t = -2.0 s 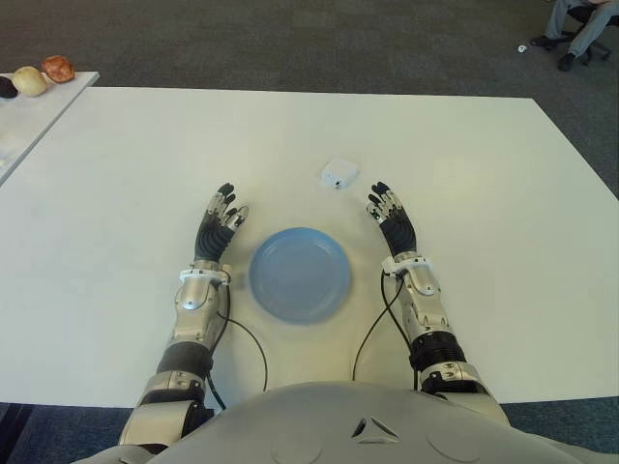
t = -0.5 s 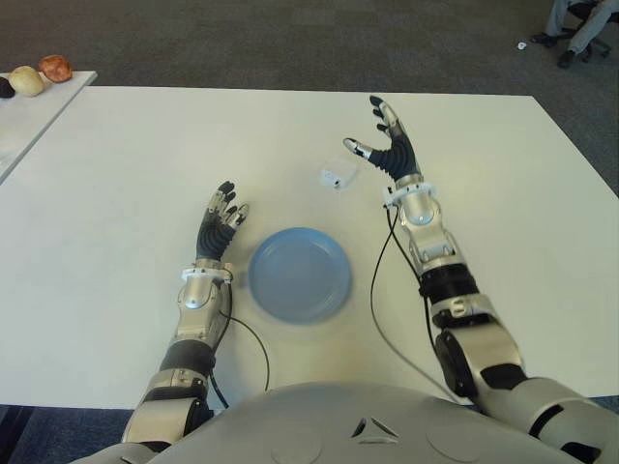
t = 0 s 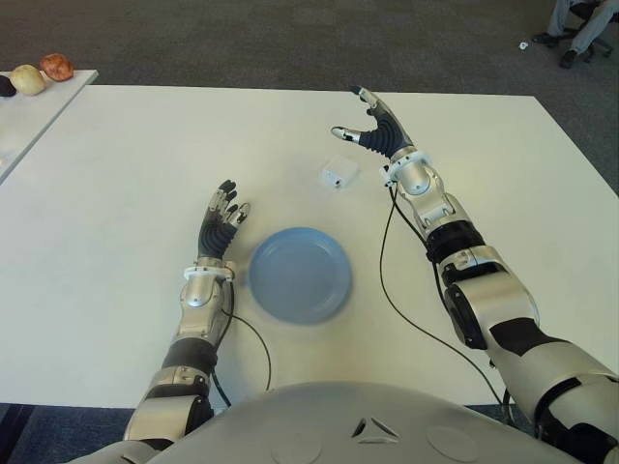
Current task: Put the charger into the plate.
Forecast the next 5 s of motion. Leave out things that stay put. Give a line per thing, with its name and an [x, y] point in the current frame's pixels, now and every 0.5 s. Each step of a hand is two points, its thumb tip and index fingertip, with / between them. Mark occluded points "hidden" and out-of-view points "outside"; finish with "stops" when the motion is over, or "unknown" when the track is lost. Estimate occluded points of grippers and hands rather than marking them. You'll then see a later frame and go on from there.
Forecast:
white charger: [339, 173] [339, 173] [339, 173] [338, 174] [336, 175] [339, 176] [356, 180] [379, 201] [417, 251] [430, 269] [430, 269]
right robot hand: [333, 130]/[352, 89] [320, 166]/[324, 125] [328, 189]/[330, 157] [329, 193]/[332, 164] [328, 193]/[331, 164] [332, 194]/[334, 166] [360, 205]/[351, 173] [395, 223]/[373, 191] [424, 261]/[391, 227] [426, 275]/[395, 240] [427, 280]/[396, 243]

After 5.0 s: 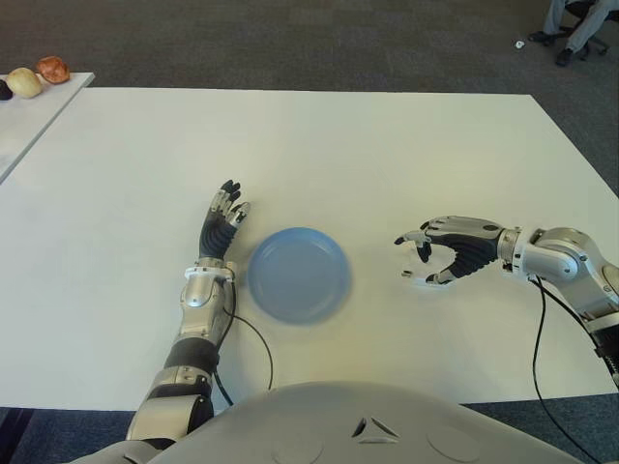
right robot hand: [427, 280]/[396, 243] [414, 270]/[391, 225] [408, 265]/[389, 215] [409, 267]/[396, 218] [413, 269]/[405, 227] [416, 270]/[411, 233] [419, 269]/[413, 235] [421, 268]/[416, 236] [421, 270]/[415, 237] [421, 273]/[413, 239] [418, 277]/[410, 242]

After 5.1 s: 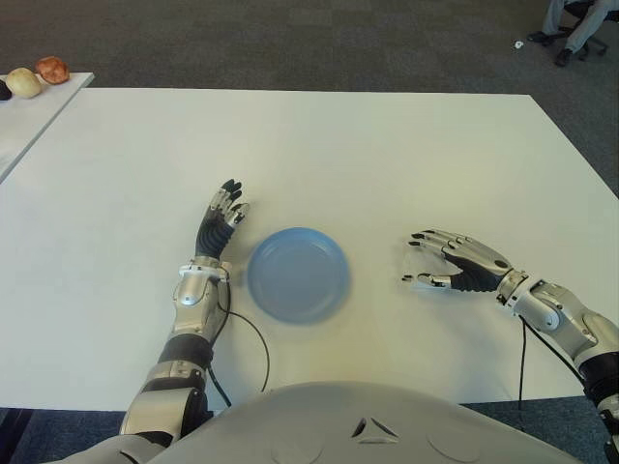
white charger: [429, 272] [429, 272] [429, 272] [429, 272] [429, 272] [429, 272] [429, 272] [427, 272] [425, 268] [421, 254] [419, 250]
left robot hand: [248, 204]/[234, 182] [248, 204]/[234, 182] [248, 204]/[234, 182] [248, 204]/[234, 182] [247, 204]/[234, 182] [247, 205]/[233, 183] [243, 208]/[229, 186] [240, 210]/[226, 187] [237, 211]/[224, 188] [227, 218]/[216, 195] [217, 226]/[206, 204]
right robot hand: [418, 277]/[409, 243] [417, 279]/[407, 244] [416, 281]/[405, 245] [416, 283]/[404, 247] [416, 284]/[406, 248] [413, 284]/[403, 248] [411, 286]/[400, 248] [409, 290]/[399, 249] [409, 290]/[393, 245] [410, 289]/[387, 236] [406, 286]/[383, 231]

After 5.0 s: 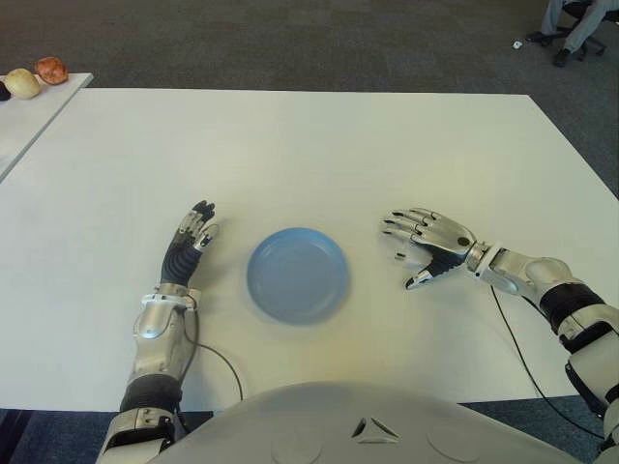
white charger: [419, 250] [416, 246] [419, 247] [422, 248] [426, 250] [433, 257] [435, 259] stops
right robot hand: [406, 286]/[383, 231] [400, 277]/[381, 222] [401, 274]/[388, 221] [401, 270]/[394, 220] [403, 269]/[401, 221] [408, 276]/[406, 230] [409, 278]/[408, 231] [411, 279]/[409, 232] [413, 275]/[412, 227] [415, 259]/[414, 210] [418, 258]/[417, 208]

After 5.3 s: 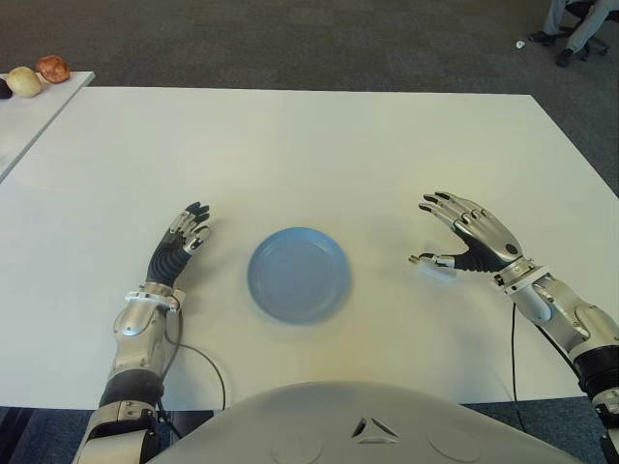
white charger: [437, 262] [437, 262] [437, 262] [437, 262] [437, 262] [437, 262] [437, 262] [437, 261] [437, 259] [438, 254] [441, 249]
right robot hand: [420, 257]/[419, 206] [423, 265]/[423, 217] [427, 273]/[427, 228] [430, 281]/[431, 240] [430, 281]/[432, 240] [430, 281]/[432, 240] [429, 280]/[432, 239] [427, 280]/[431, 239] [426, 278]/[431, 236] [424, 272]/[433, 230] [426, 271]/[441, 234]

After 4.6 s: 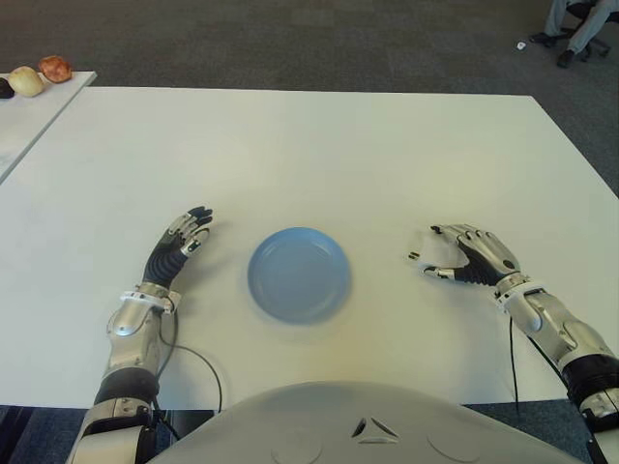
white charger: [438, 253] [442, 248] [446, 243] [448, 241] [450, 241] [447, 215] [409, 170] [347, 211] [293, 247] [276, 267] [276, 267]
left robot hand: [208, 231]/[203, 209] [210, 230]/[205, 209] [210, 230]/[206, 211] [210, 230]/[207, 212] [212, 229]/[210, 212] [215, 226]/[215, 210] [221, 221]/[220, 204] [219, 214]/[210, 193] [216, 211]/[204, 189] stops
right robot hand: [424, 271]/[433, 229] [426, 269]/[443, 233] [430, 261]/[450, 228] [431, 259]/[452, 227] [432, 258]/[455, 226] [428, 233]/[452, 197] [390, 195]/[414, 149] [342, 203]/[358, 167] [315, 213]/[333, 178] [305, 221]/[326, 187] [302, 226]/[323, 193]

